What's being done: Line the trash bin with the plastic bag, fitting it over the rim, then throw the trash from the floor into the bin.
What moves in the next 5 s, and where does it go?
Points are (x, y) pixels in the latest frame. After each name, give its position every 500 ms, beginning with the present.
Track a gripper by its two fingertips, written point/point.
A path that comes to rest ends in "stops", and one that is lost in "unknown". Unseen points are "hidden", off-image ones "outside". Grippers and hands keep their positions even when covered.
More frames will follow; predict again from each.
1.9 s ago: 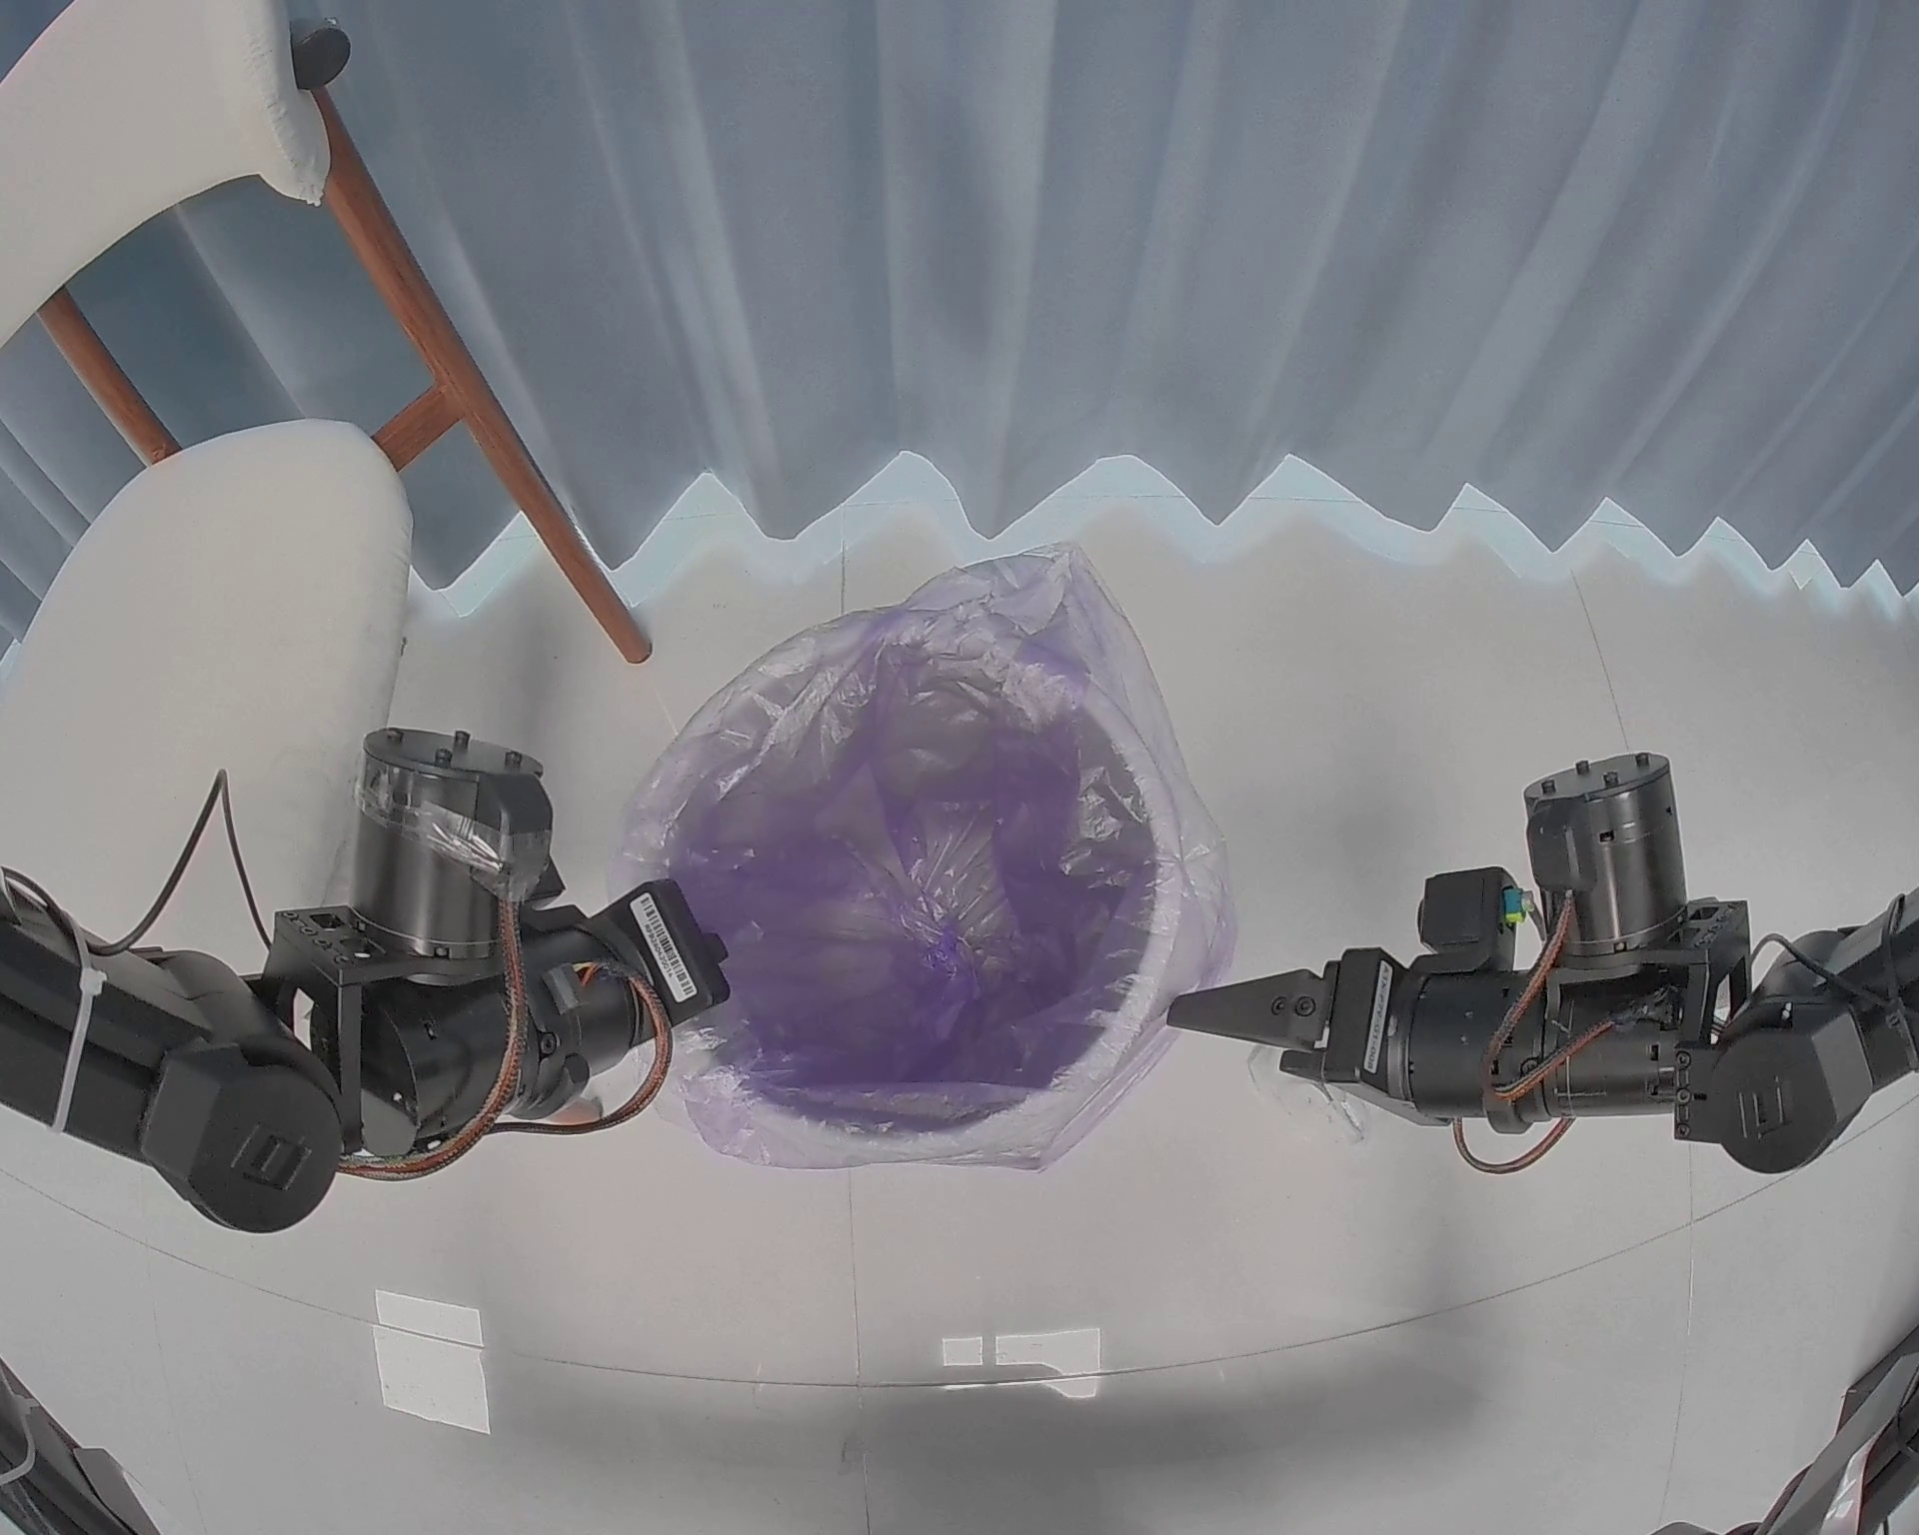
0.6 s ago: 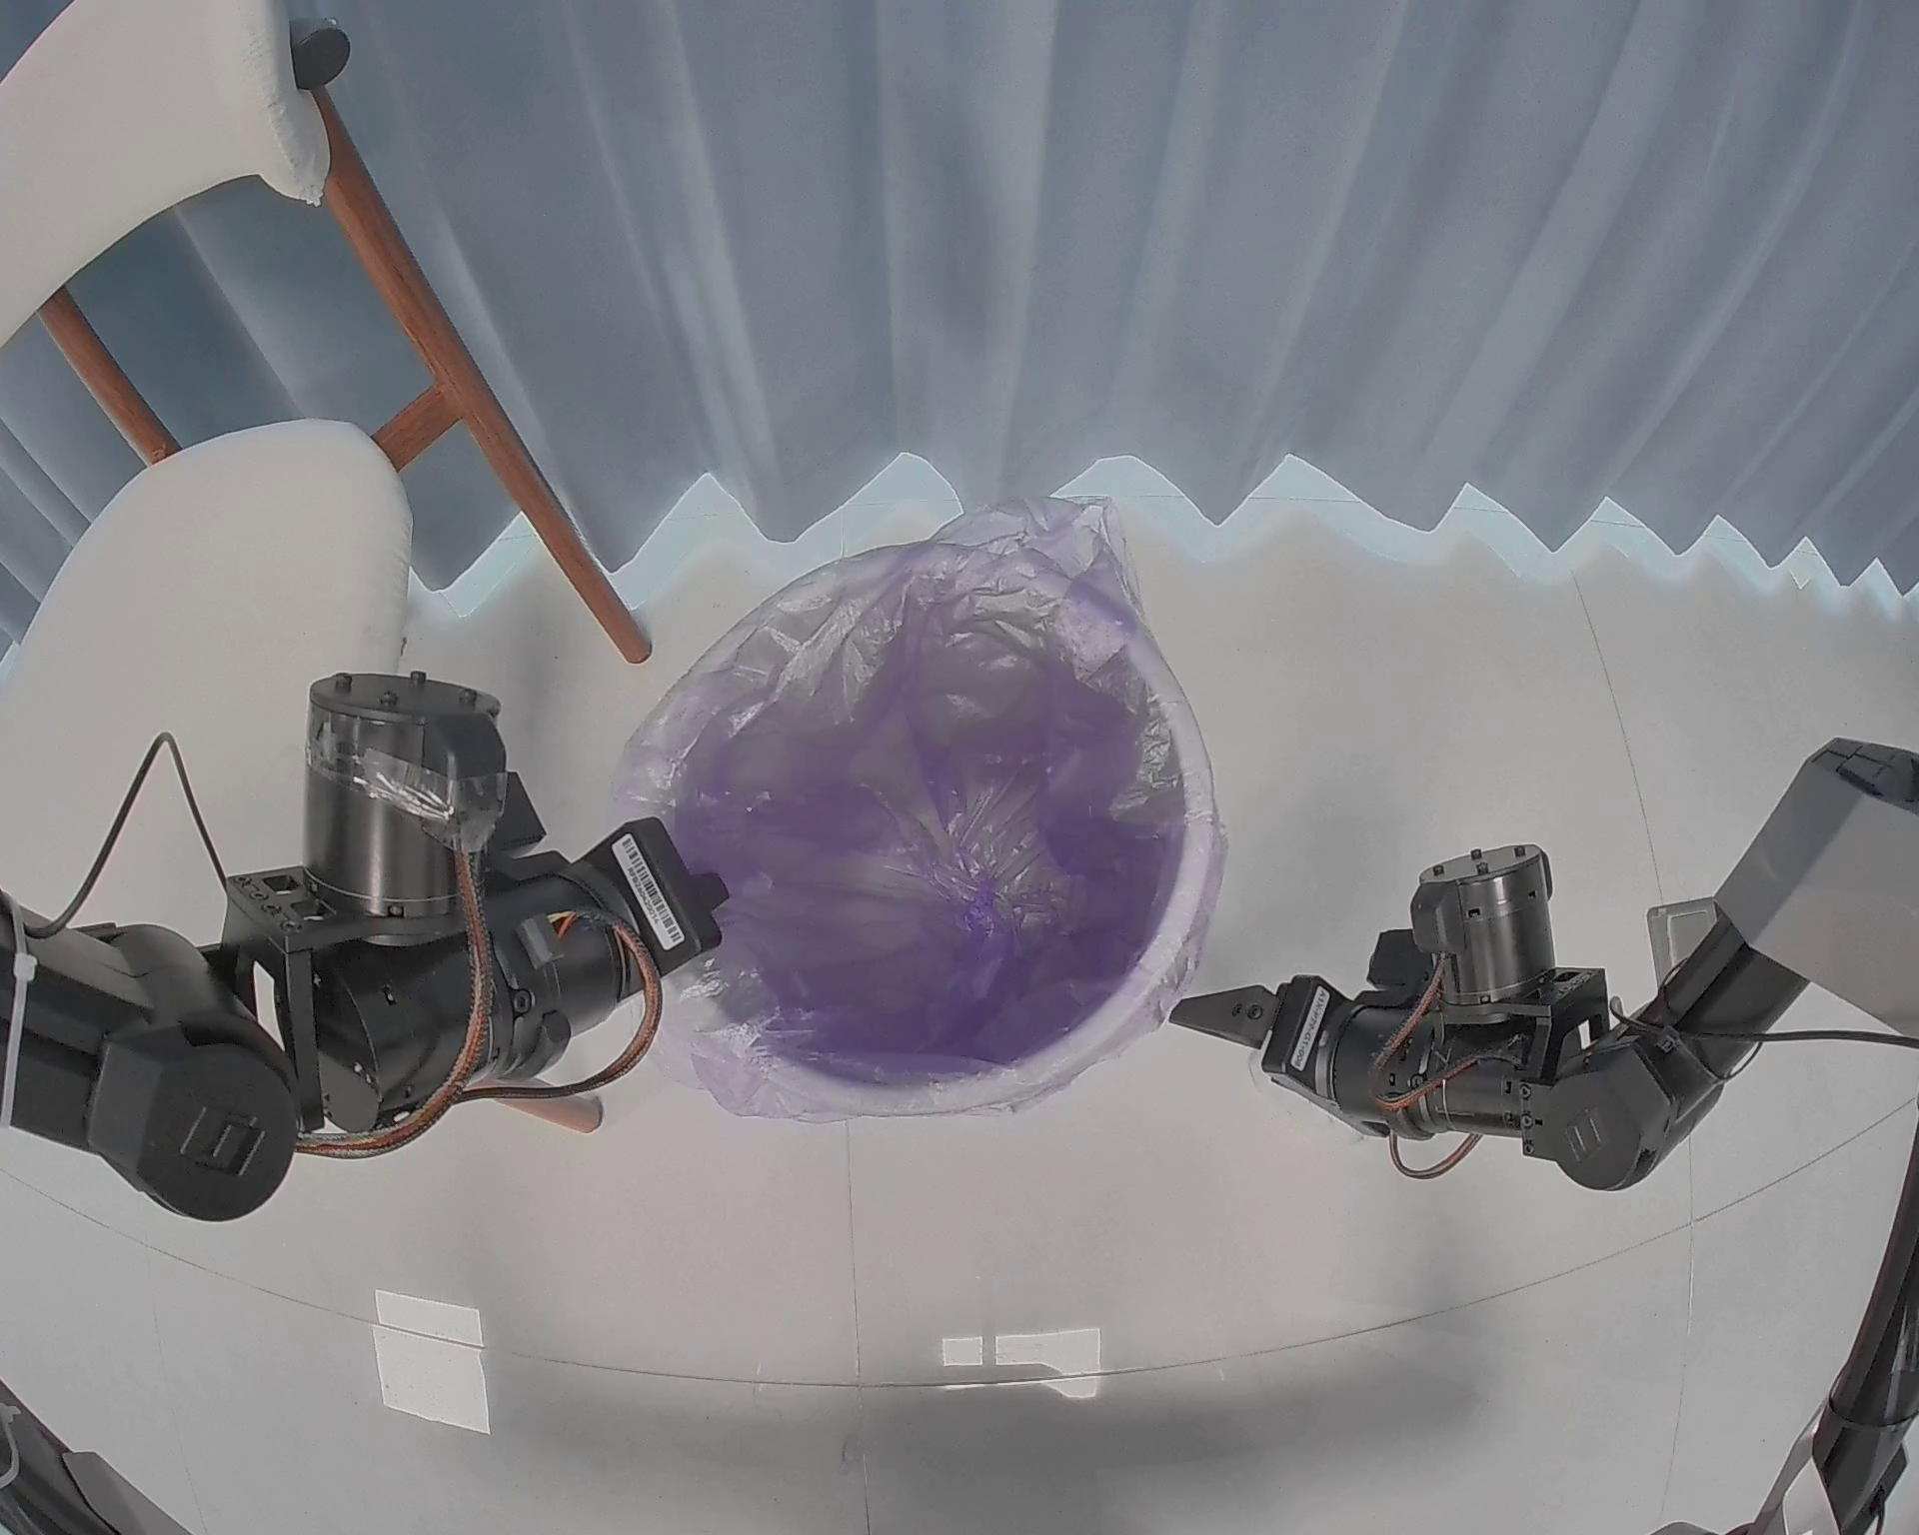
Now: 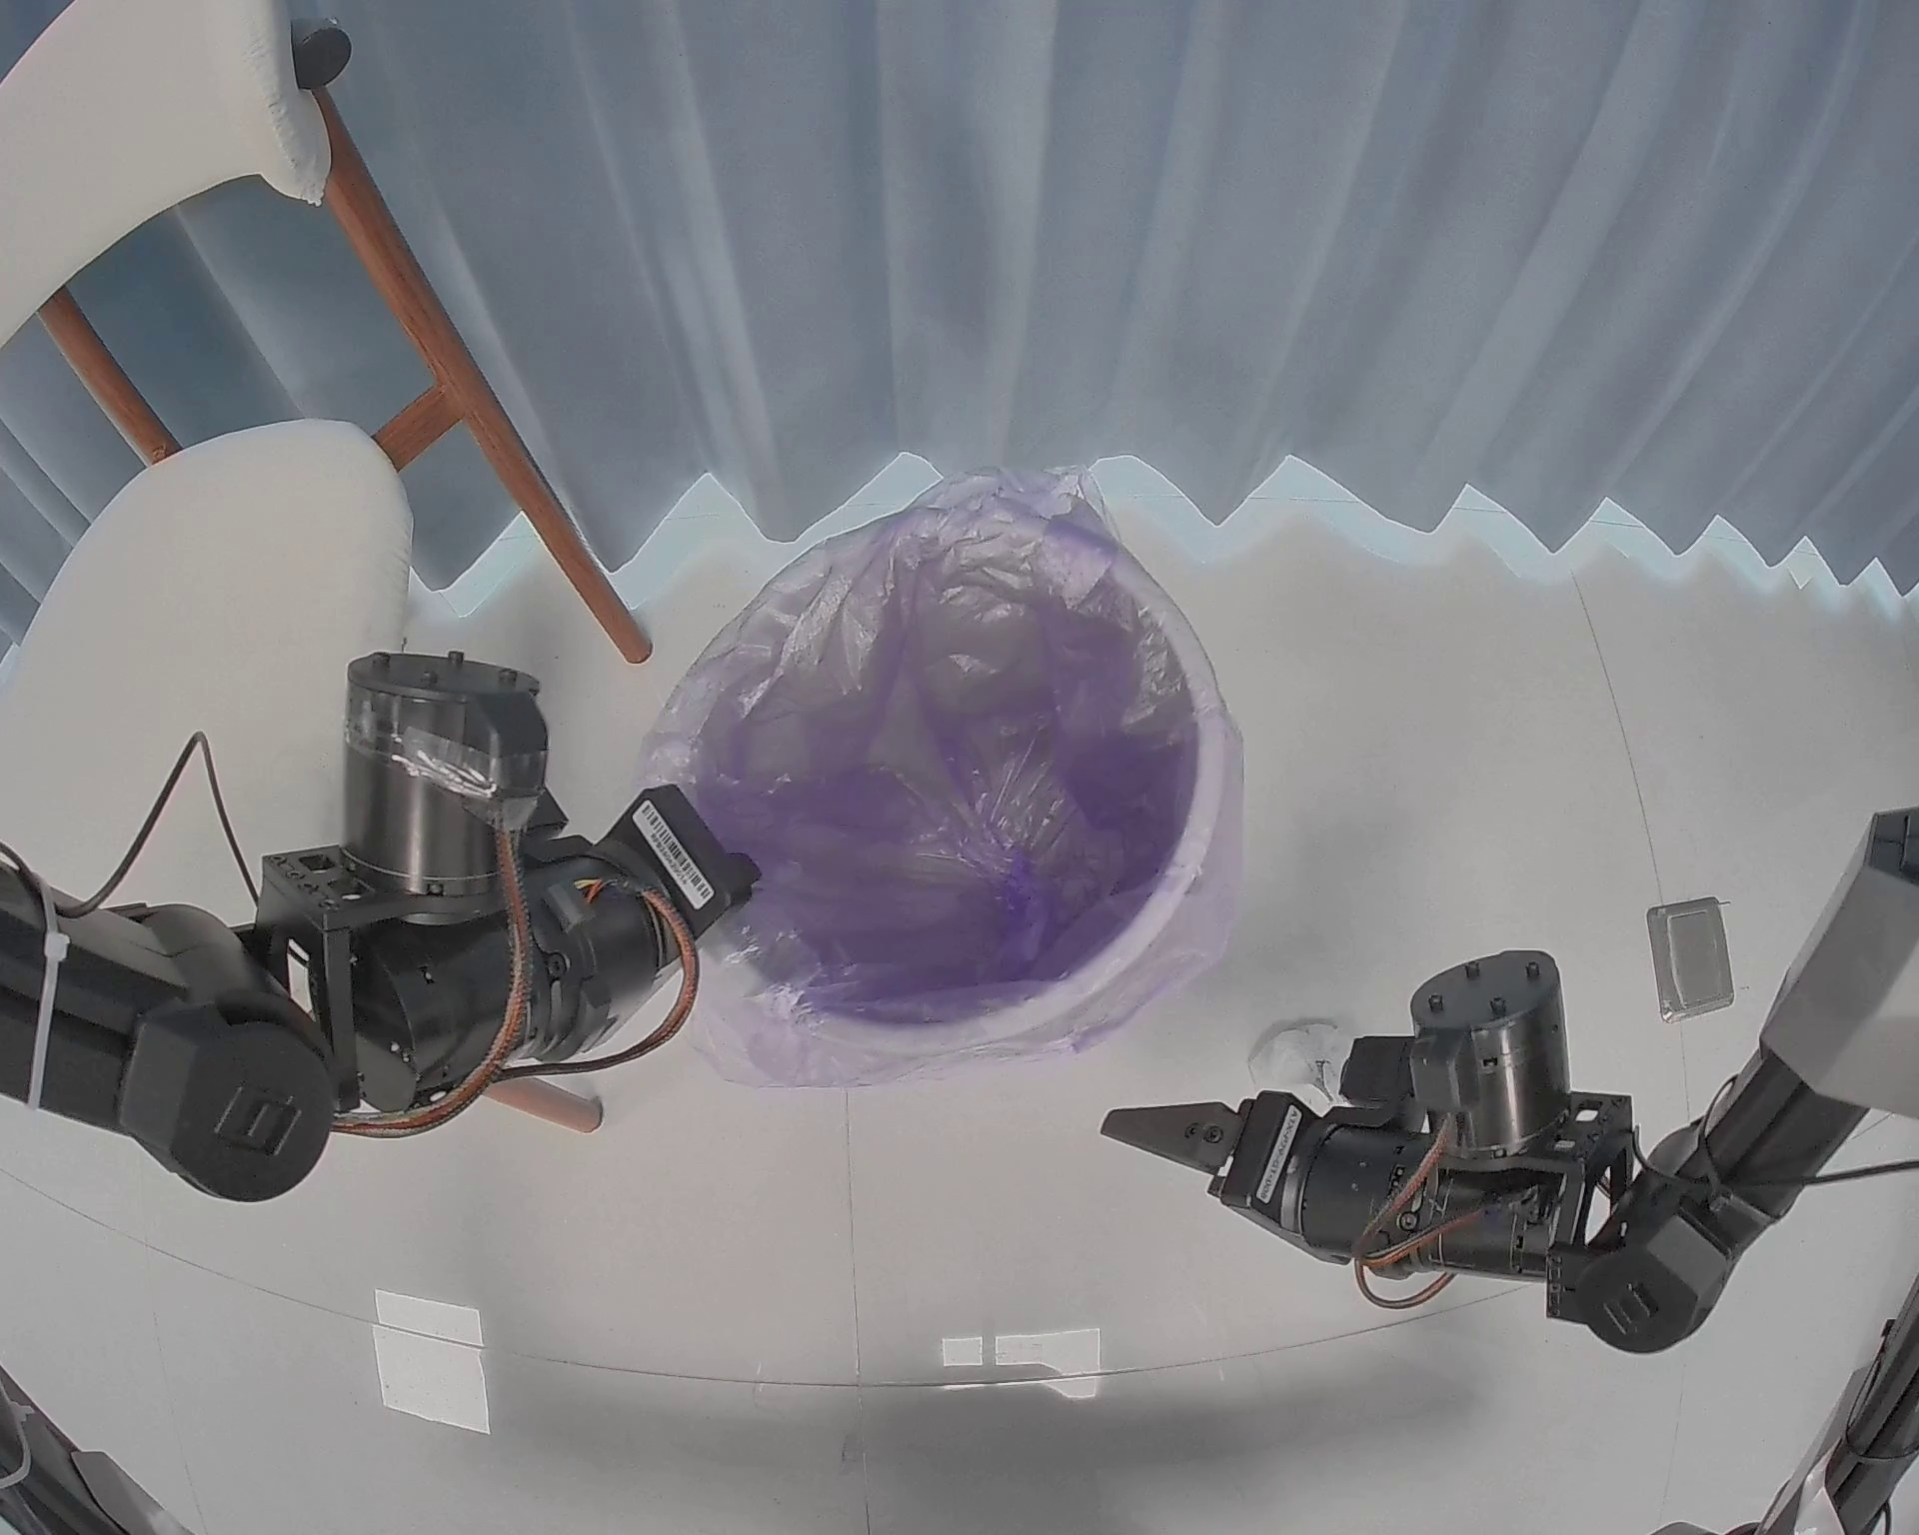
white round trash bin: (959, 791) (1011, 779) (1005, 770) (999, 761) (993, 752) (1011, 785) (1013, 811) (1015, 836) (1016, 854) (998, 839) (1046, 862)
purple plastic bag: (948, 785) (998, 785) (990, 772) (982, 759) (974, 746) (993, 771) (999, 799) (1006, 828) (1011, 851) (996, 836) (1038, 864)
robot's left gripper: (739, 887)/(755, 871) (808, 901)/(823, 884) (815, 902)/(831, 885) (793, 890)/(809, 872) (769, 866)/(786, 850) (770, 850)/(790, 839) (780, 855)/(801, 848) (792, 846)/(813, 839) (796, 853)/(817, 847) (774, 854)/(862, 827) (662, 844)/(823, 767)
robot's right gripper: (1118, 1132)/(1223, 1193) (1065, 1048)/(1151, 1139) (1070, 1053)/(1156, 1140) (1117, 1064)/(1198, 1150) (1265, 1170)/(1355, 1230) (1345, 953)/(1435, 1062) (1210, 771)/(1374, 905) (1108, 960)/(1296, 1042) (1105, 985)/(1210, 1037) (1141, 1015)/(1171, 1029) (1226, 974)/(1247, 985)

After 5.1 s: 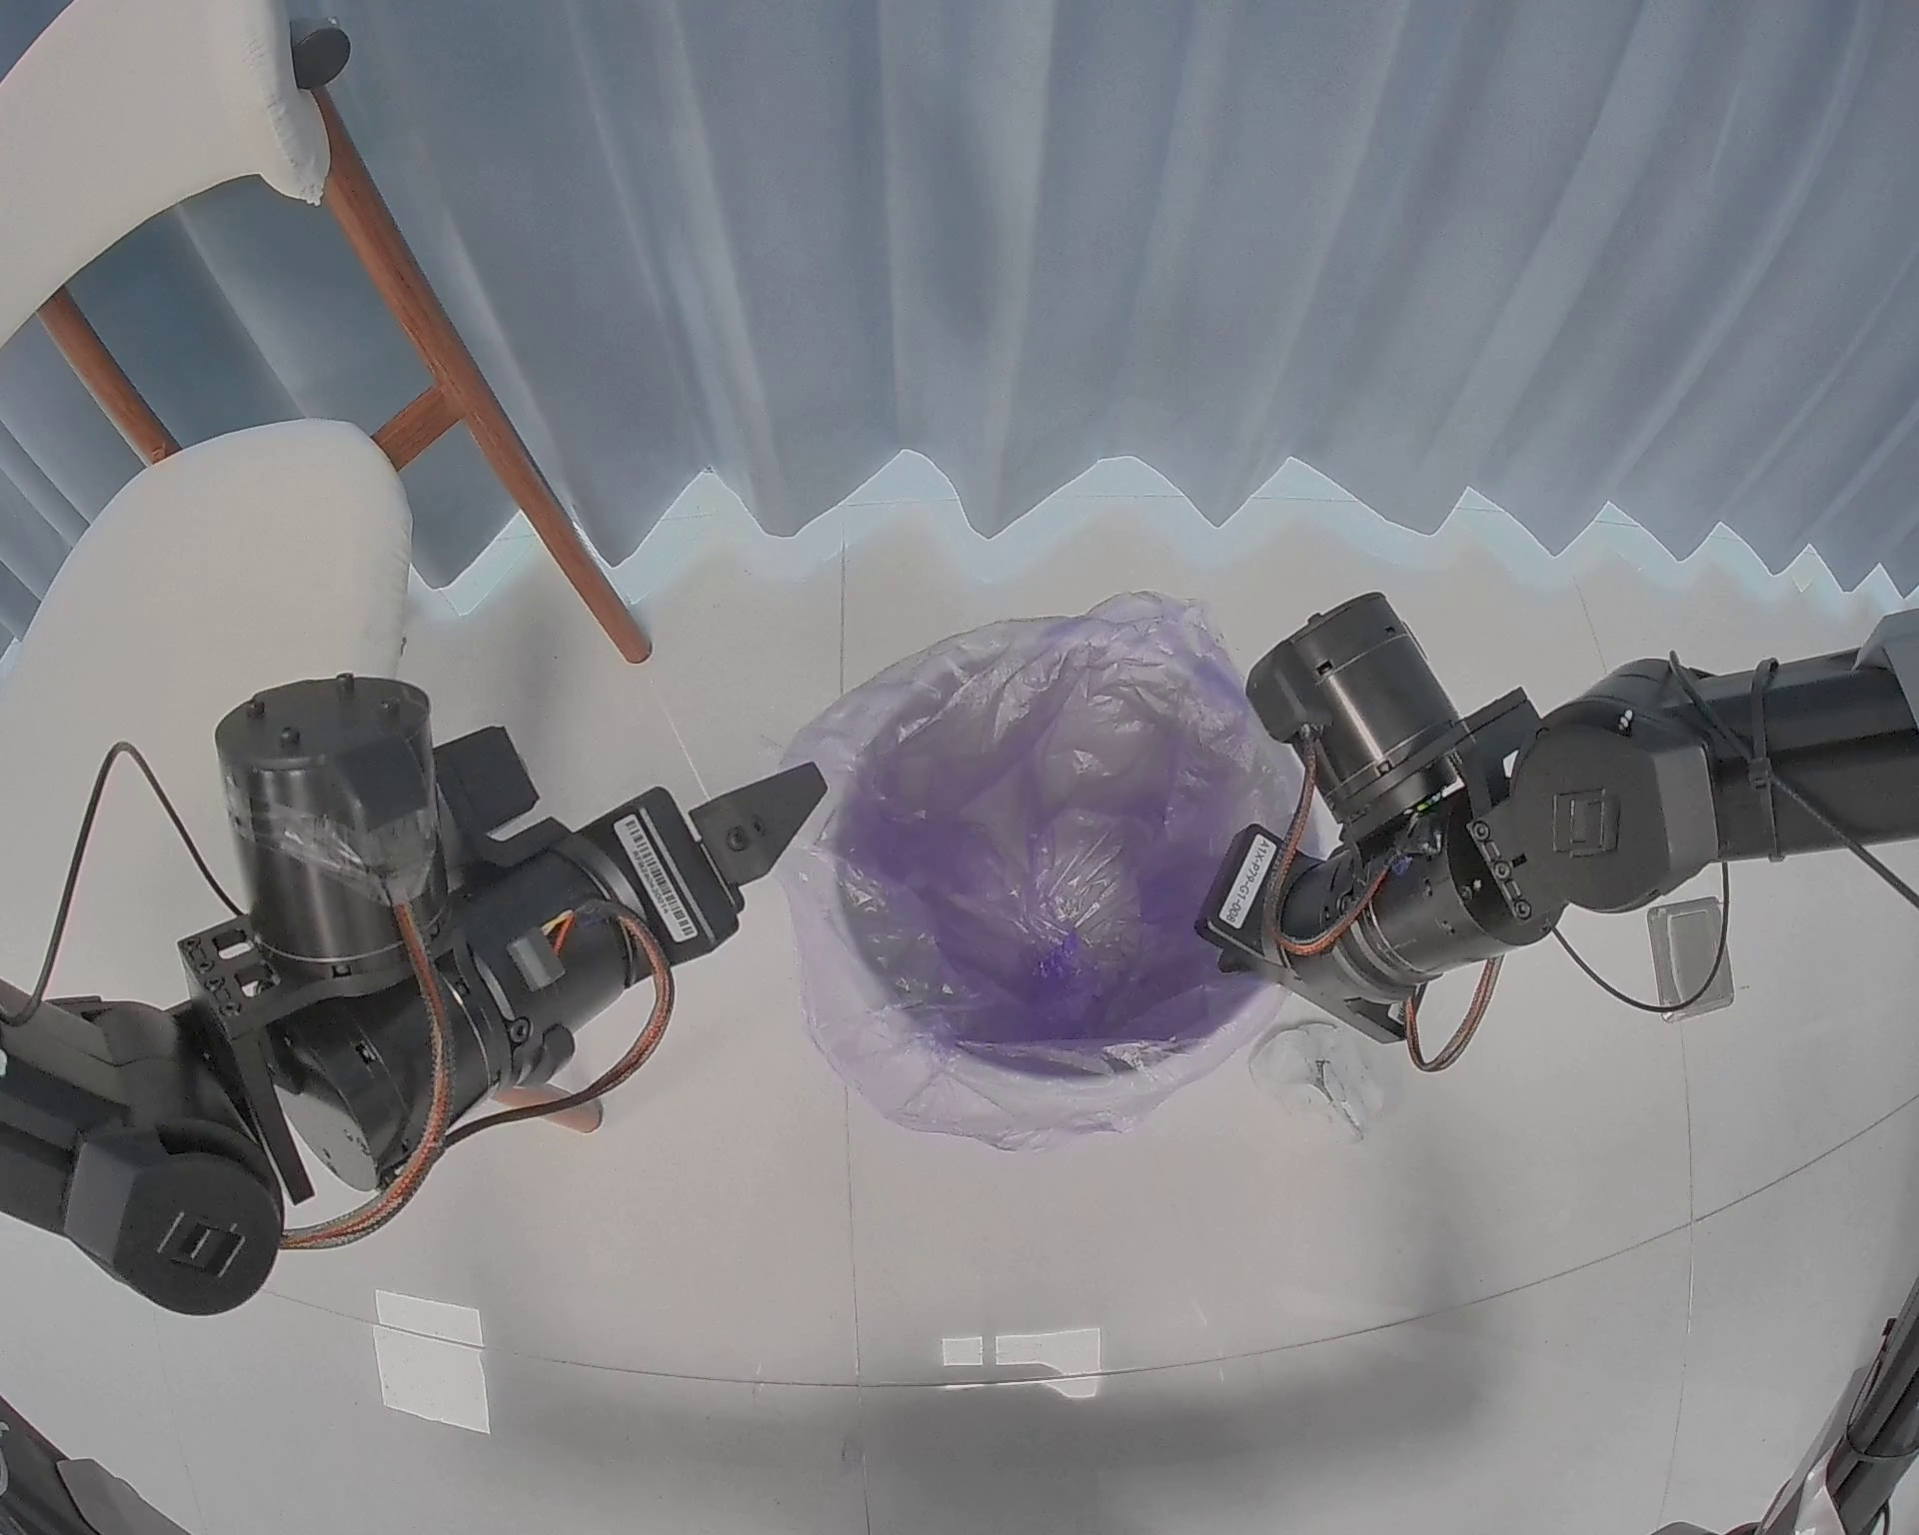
white round trash bin: (1055, 867) (1079, 902) (1235, 1037) (1261, 1125) (1271, 1160) (1273, 1144) (1220, 971) (1146, 832) (1131, 819) (1119, 804) (1103, 818)
purple plastic bag: (1046, 869) (1050, 905) (1145, 1007) (1212, 1102) (1235, 1137) (1238, 1122) (1191, 976) (1126, 851) (1113, 839) (1103, 825) (1083, 828)
robot's left gripper: (654, 860)/(812, 782) (569, 809)/(696, 704) (530, 817)/(631, 697) (685, 967)/(789, 886) (760, 1113)/(869, 1030) (832, 1094)/(915, 965) (723, 1035)/(780, 889) (574, 1036)/(600, 876) (472, 1035)/(476, 873) (449, 1048)/(452, 891) (423, 1062)/(424, 910)
robot's right gripper: (1233, 965)/(1253, 977) (1268, 981)/(1288, 988) (1351, 943)/(1362, 935) (1345, 958)/(1353, 944) (1343, 966)/(1351, 952) (1343, 960)/(1351, 945) (1352, 875)/(1363, 873) (1294, 787)/(1307, 794) (1282, 804)/(1294, 813) (1266, 802)/(1278, 812) (1248, 801)/(1259, 810)

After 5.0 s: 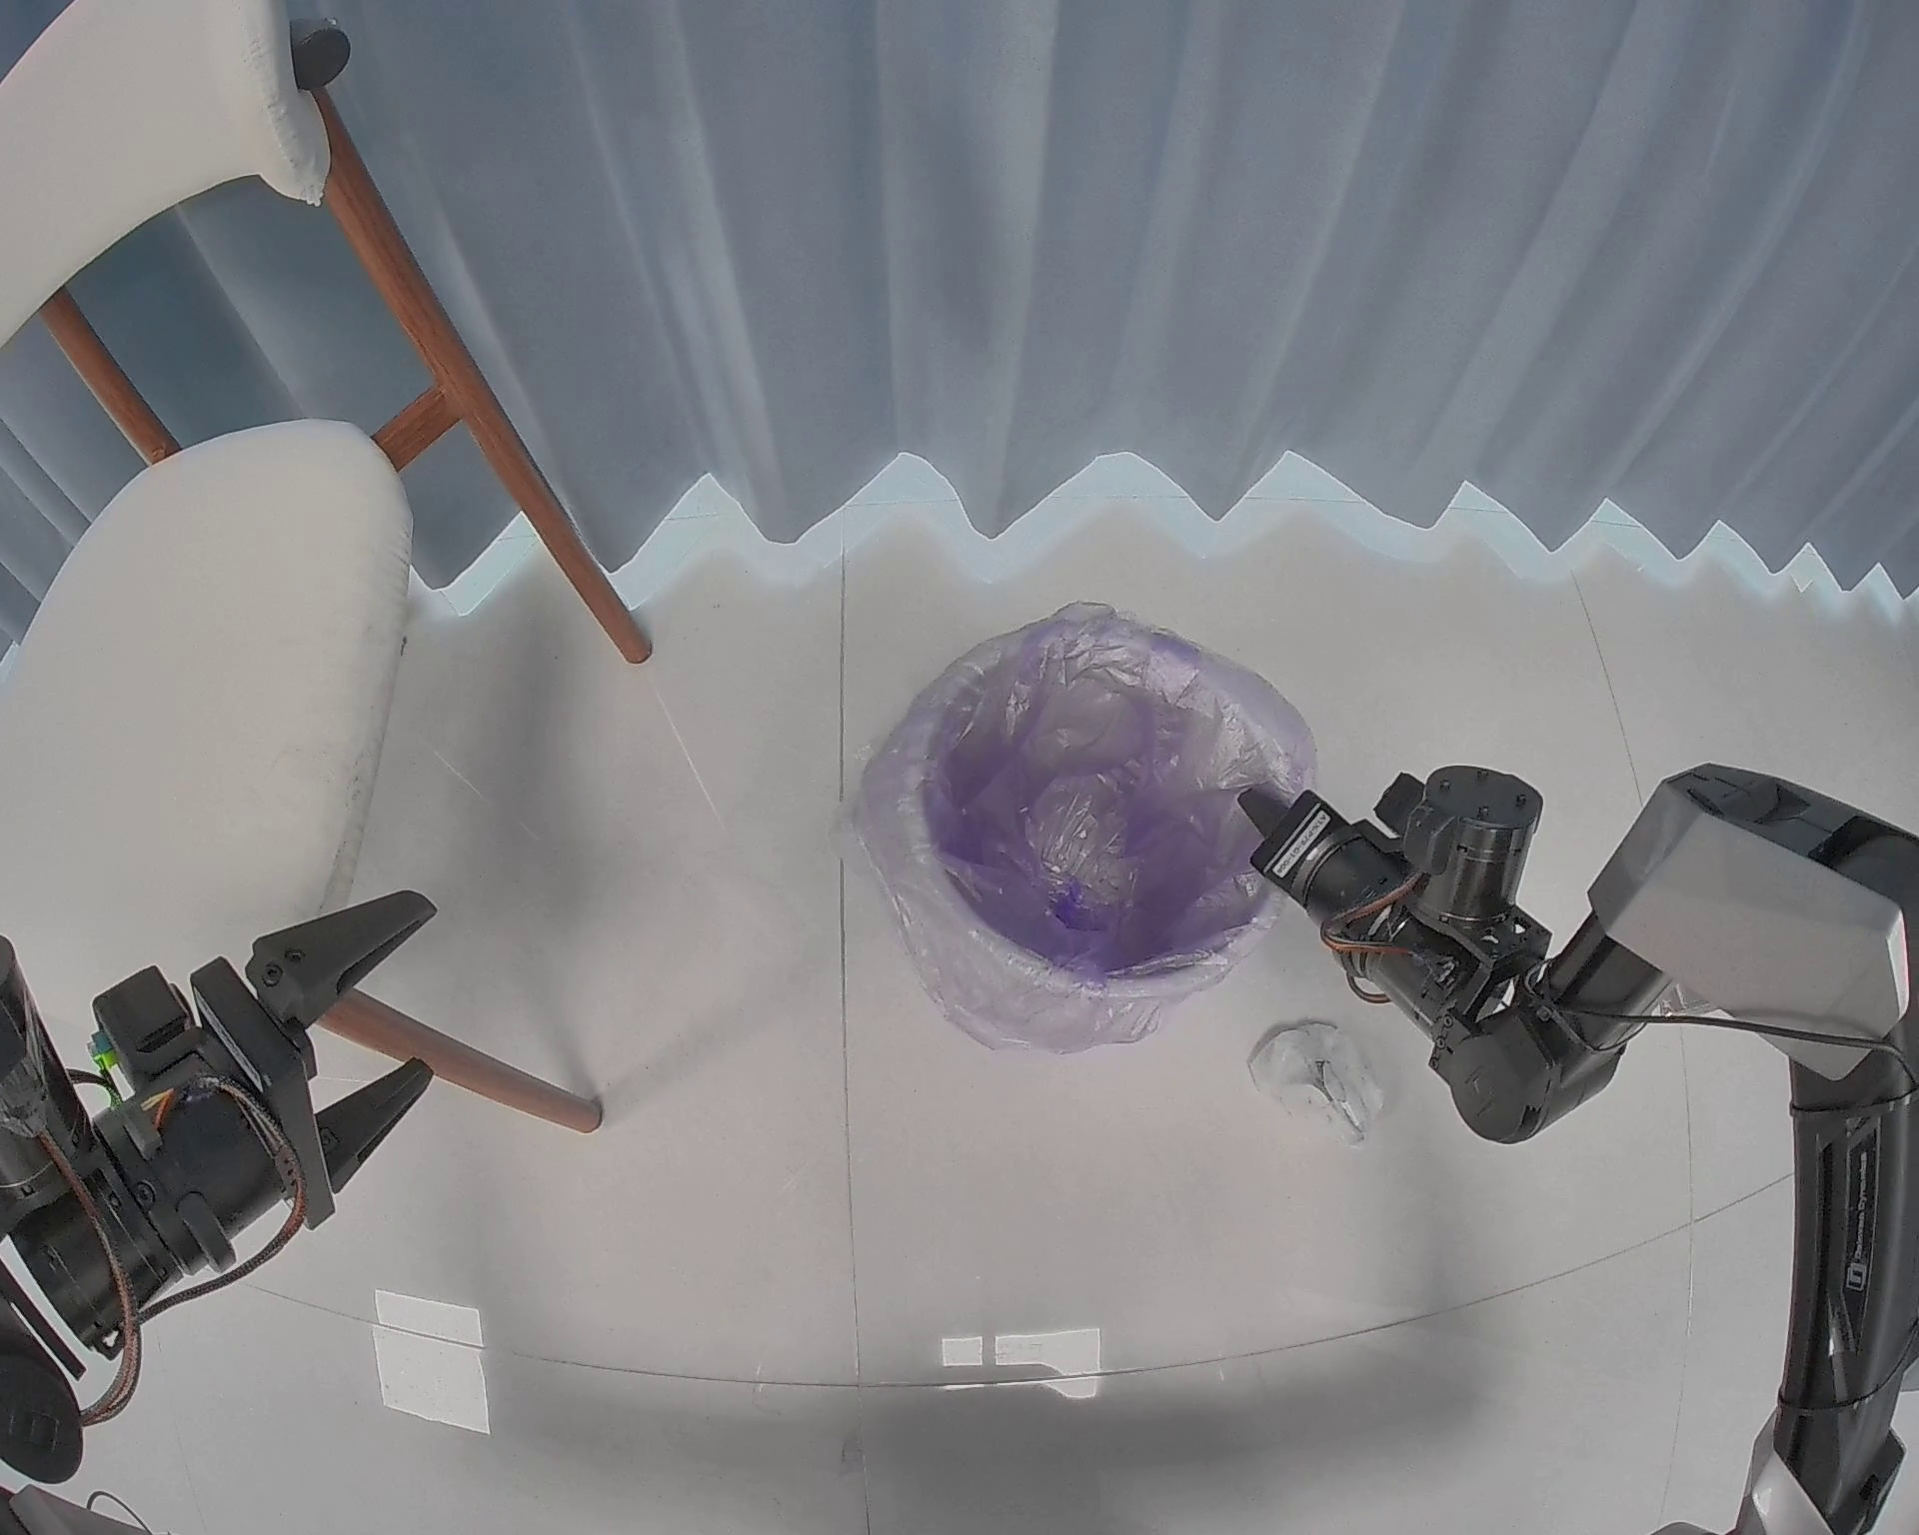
white round trash bin: (1103, 818) (1073, 917) (1073, 926) (1079, 926) (1079, 926) (1079, 926) (1079, 926) (1072, 854) (1031, 830) (945, 832) (921, 843)
purple plastic bag: (1083, 828) (1068, 905) (1059, 926) (1061, 929) (1061, 929) (1061, 929) (1061, 929) (1054, 865) (1015, 842) (939, 846) (918, 856)
crumpled white paper: (1316, 1076) (1316, 1076) (1316, 1076) (1316, 1076) (1316, 1076) (1316, 1076) (1316, 1076) (1314, 1024) (1283, 1004) (1221, 1010) (1203, 1018)
robot's left gripper: (423, 1062)/(424, 910) (414, 1091)/(410, 944) (400, 1082)/(390, 934) (334, 1088)/(338, 975) (164, 1184)/(246, 1162) (81, 1284)/(212, 1325) (86, 1294)/(221, 1341) (105, 1297)/(243, 1356) (116, 1296)/(256, 1371) (99, 1292)/(239, 1370) (95, 1291)/(235, 1369)
robot's right gripper: (1248, 801)/(1259, 810) (1223, 862)/(1244, 871) (1181, 907)/(1277, 942) (1368, 825)/(1453, 878) (1612, 697)/(1684, 770) (1748, 744)/(1822, 798) (1678, 816)/(1771, 838) (1530, 834)/(1631, 849) (1430, 939)/(1536, 933) (1324, 1041)/(1434, 1013) (1237, 1055)/(1350, 1024)

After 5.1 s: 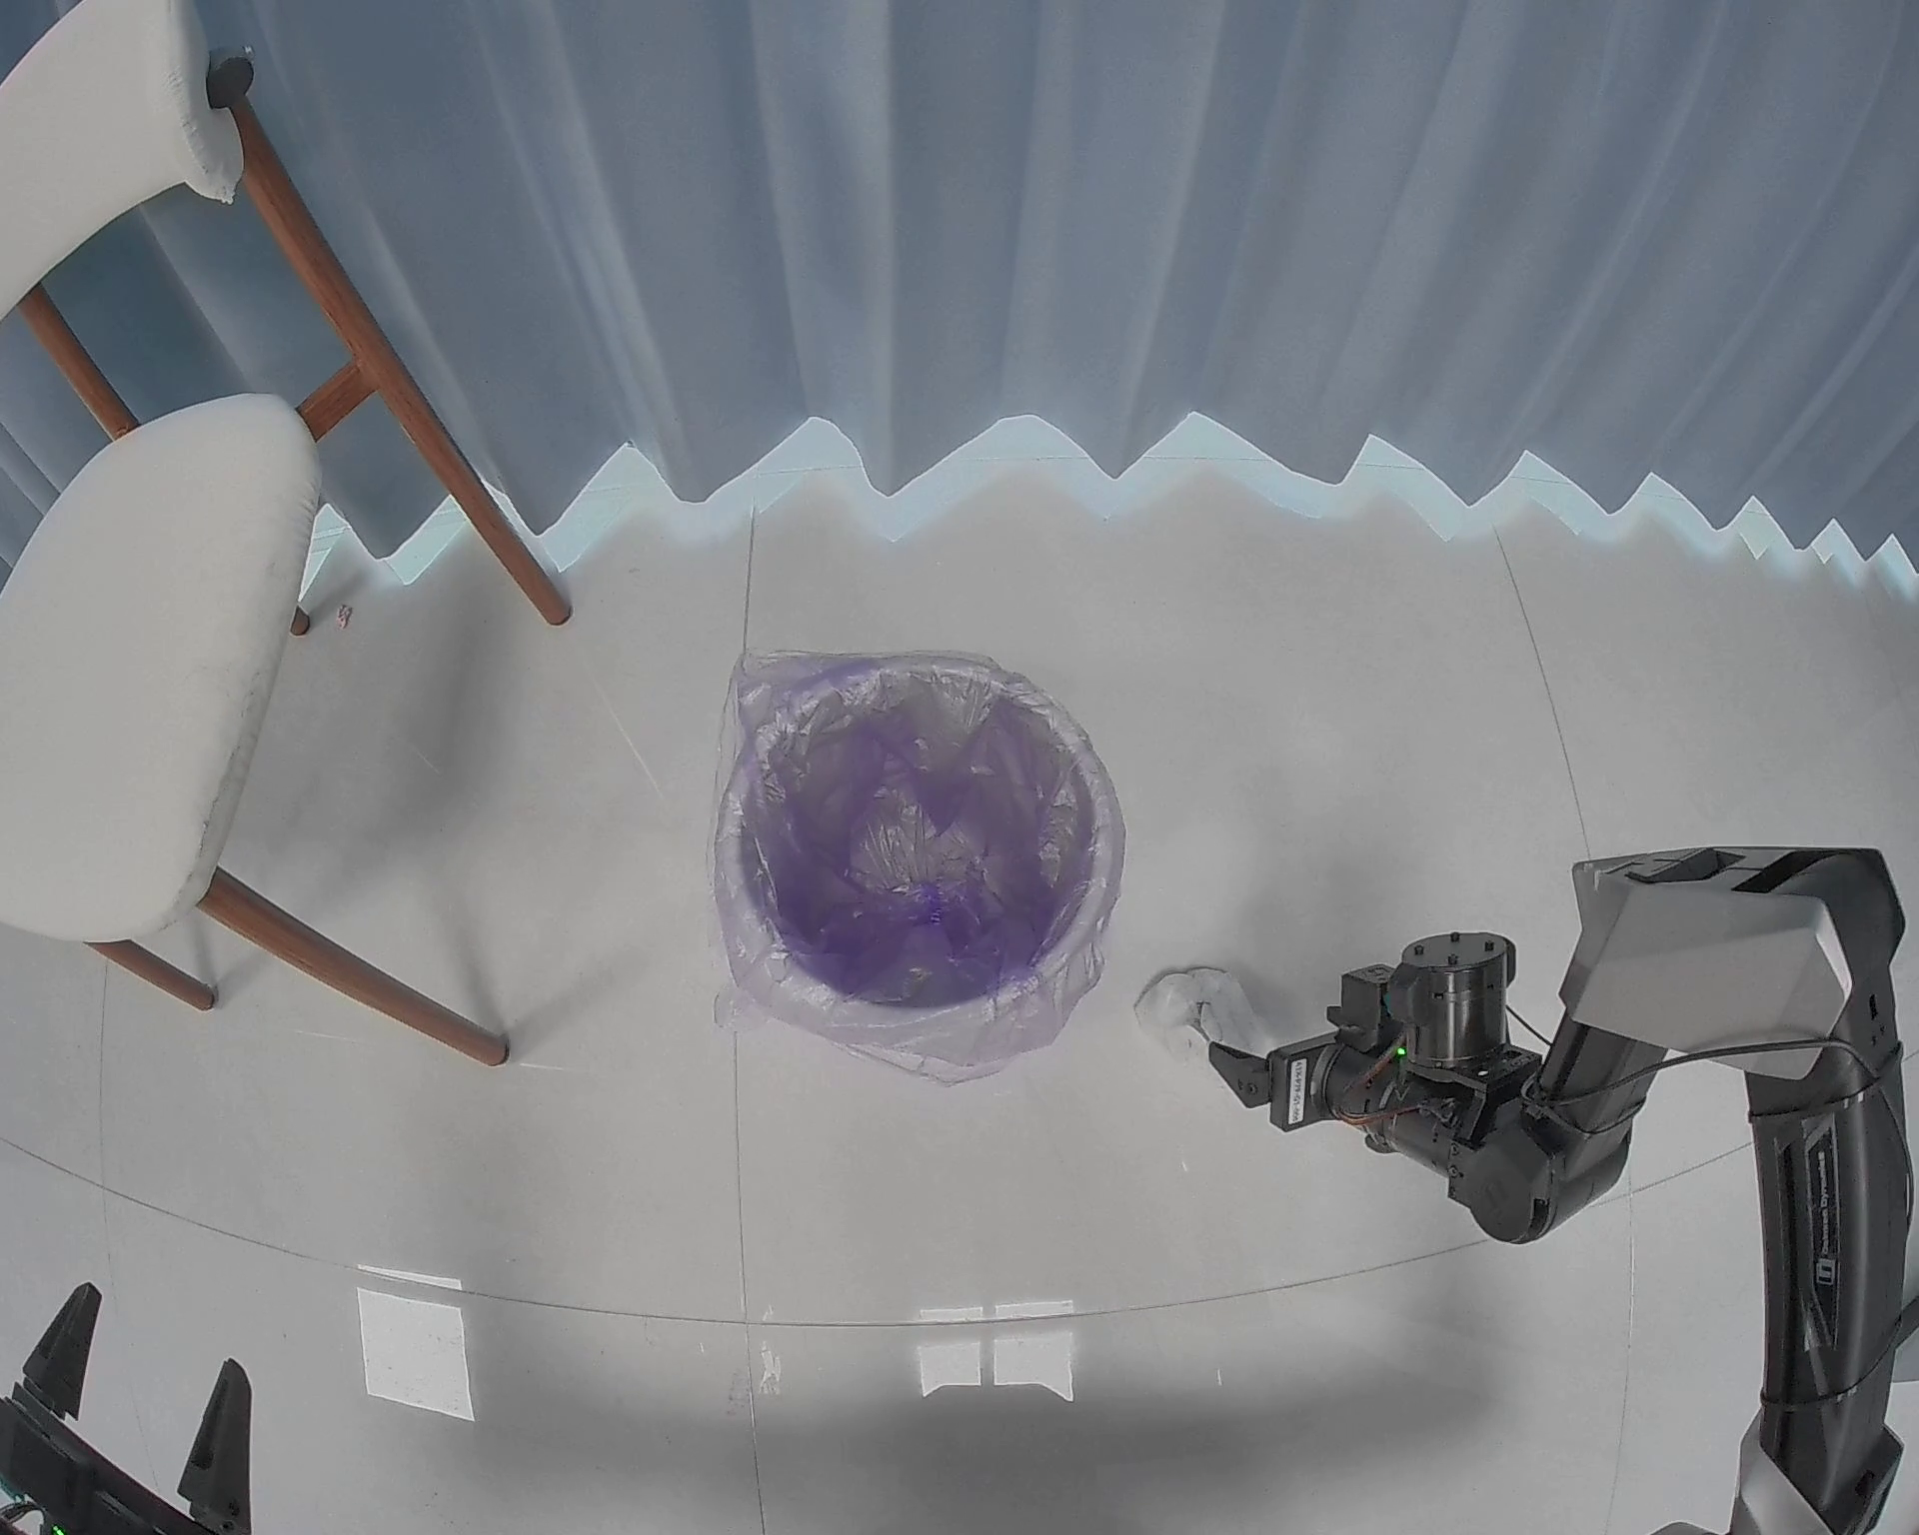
white round trash bin: (921, 845) (921, 845) (921, 845) (921, 845) (921, 845) (921, 845) (921, 845) (927, 845) (960, 841) (1016, 855) (1045, 954)
purple plastic bag: (917, 857) (917, 857) (917, 857) (917, 857) (917, 857) (917, 857) (917, 857) (924, 857) (955, 855) (1008, 866) (1034, 954)
crumpled white paper: (1202, 1019) (1202, 1019) (1202, 1019) (1202, 1019) (1202, 1019) (1214, 983) (1234, 921) (1242, 850) (1198, 739) (1148, 714) (1115, 831)
robot's right gripper: (1221, 1051)/(1333, 1020) (1177, 1047)/(1287, 1017) (1155, 1025)/(1264, 998) (1155, 1026)/(1262, 1002) (1206, 1016)/(1213, 1015) (1208, 1007)/(1216, 1006) (1227, 950)/(1234, 949) (1273, 848)/(1282, 848) (1251, 702)/(1261, 702) (1182, 723)/(1193, 722) (1172, 850)/(1183, 847)

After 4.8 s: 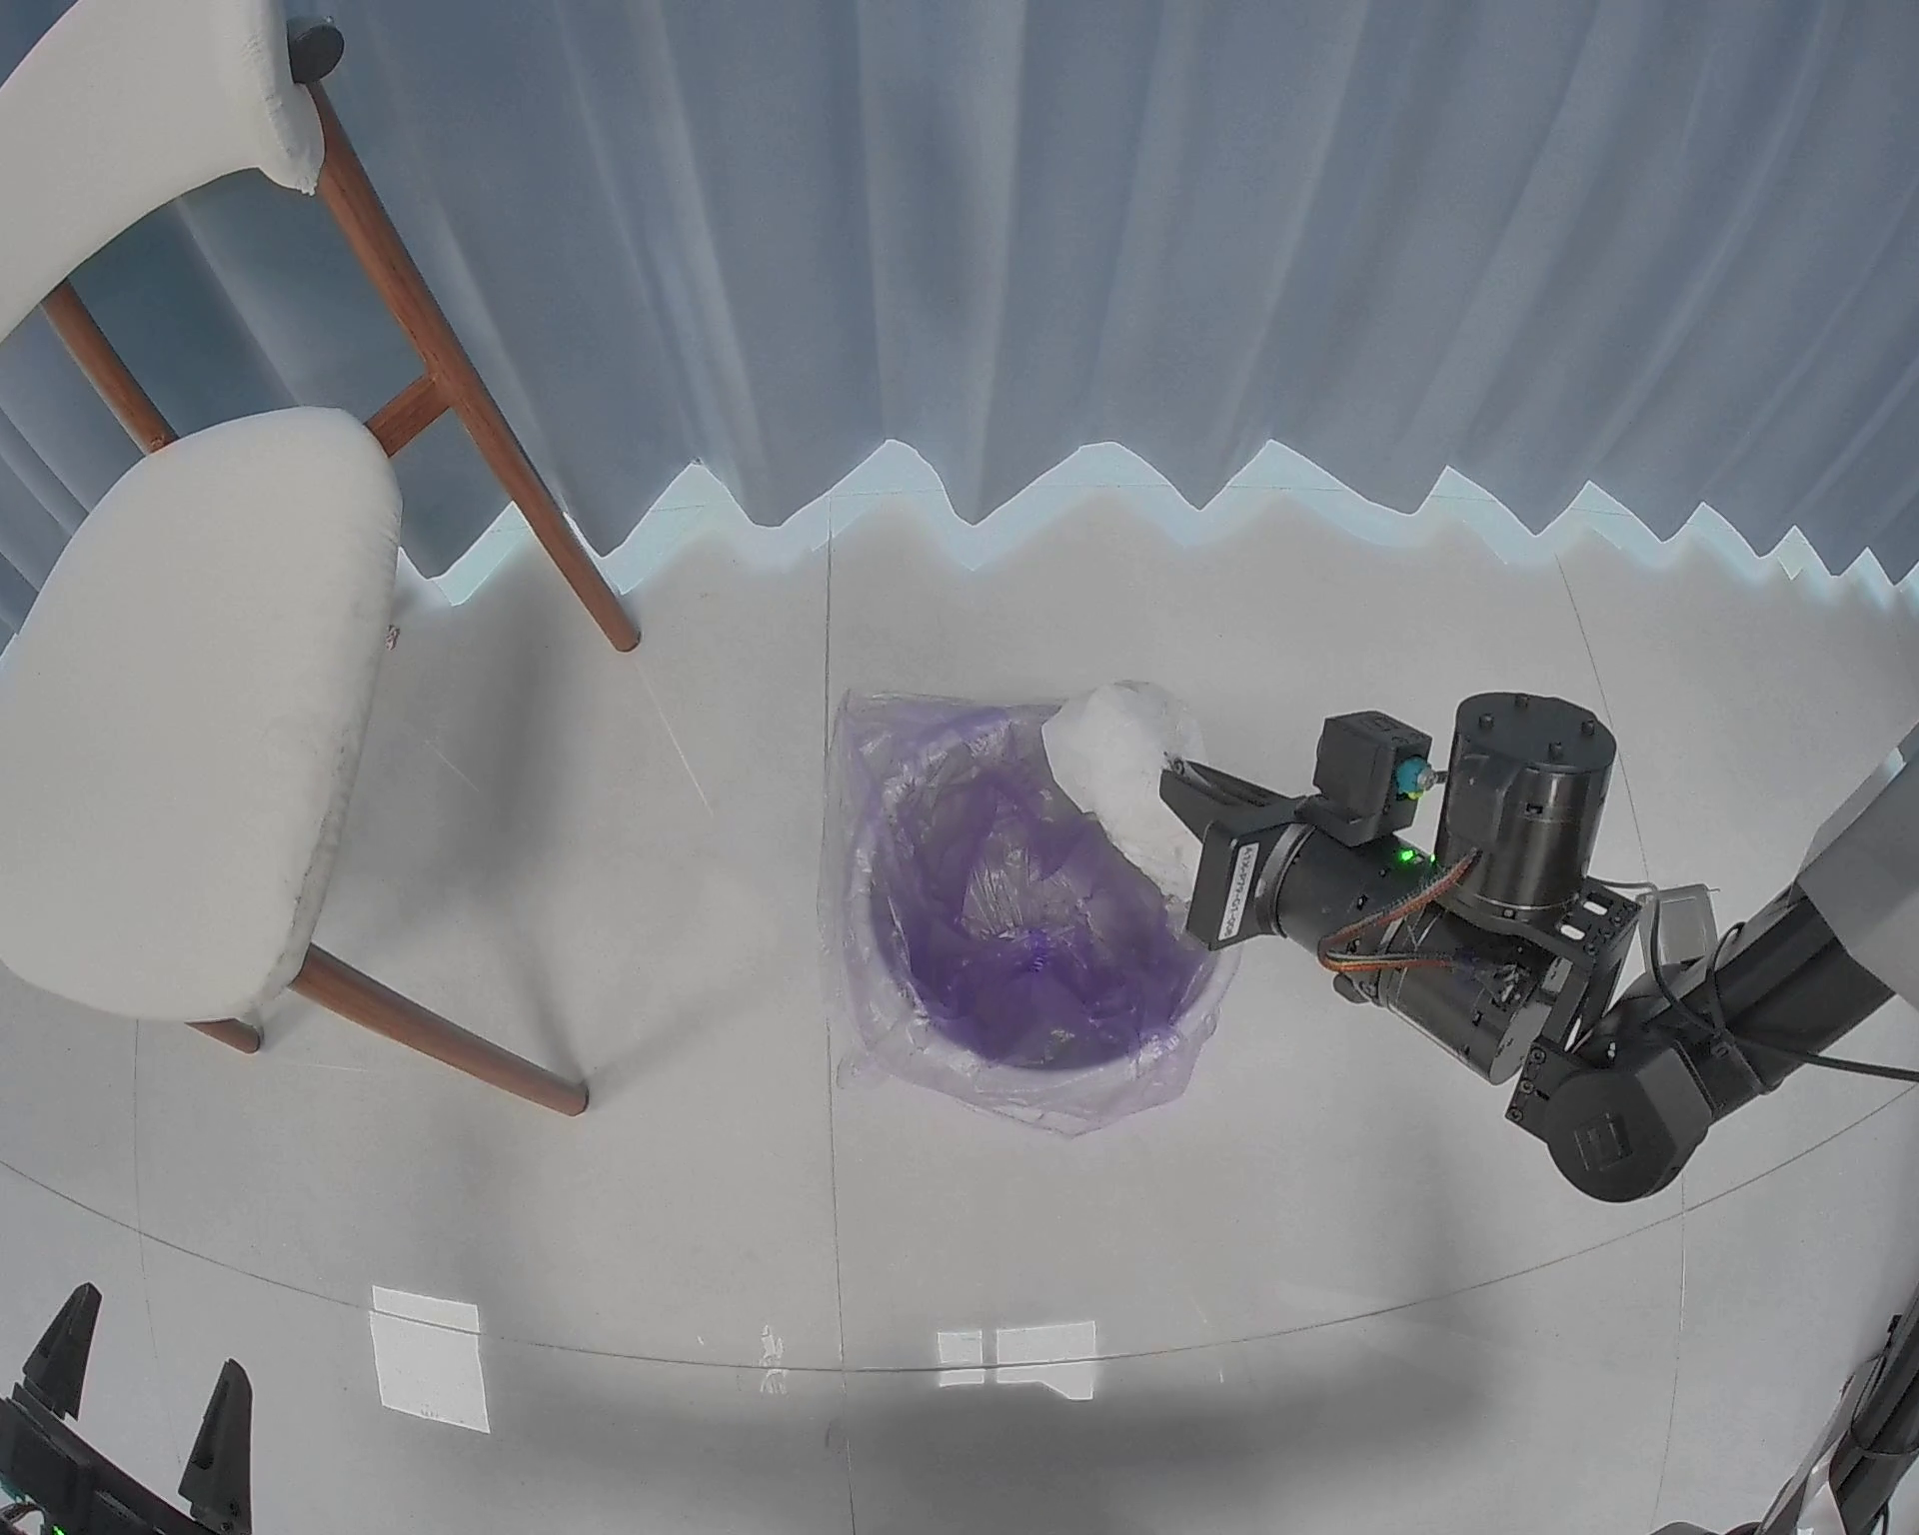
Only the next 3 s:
white round trash bin: (1037, 902) (1057, 1032) (1066, 1082) stops
purple plastic bag: (1028, 905) (1043, 1028) (1051, 1072) stops
crumpled white paper: (1124, 779) (1102, 909) (1066, 1022) (1046, 1072) (1035, 1100) stops
robot's right gripper: (1175, 787)/(1185, 784) (1141, 921)/(1151, 918) (1099, 1044)/(1109, 1040) (1078, 1081)/(1098, 1073) (1160, 899)/(1303, 868) (1621, 821)/(1734, 815) (1833, 1101)/outside

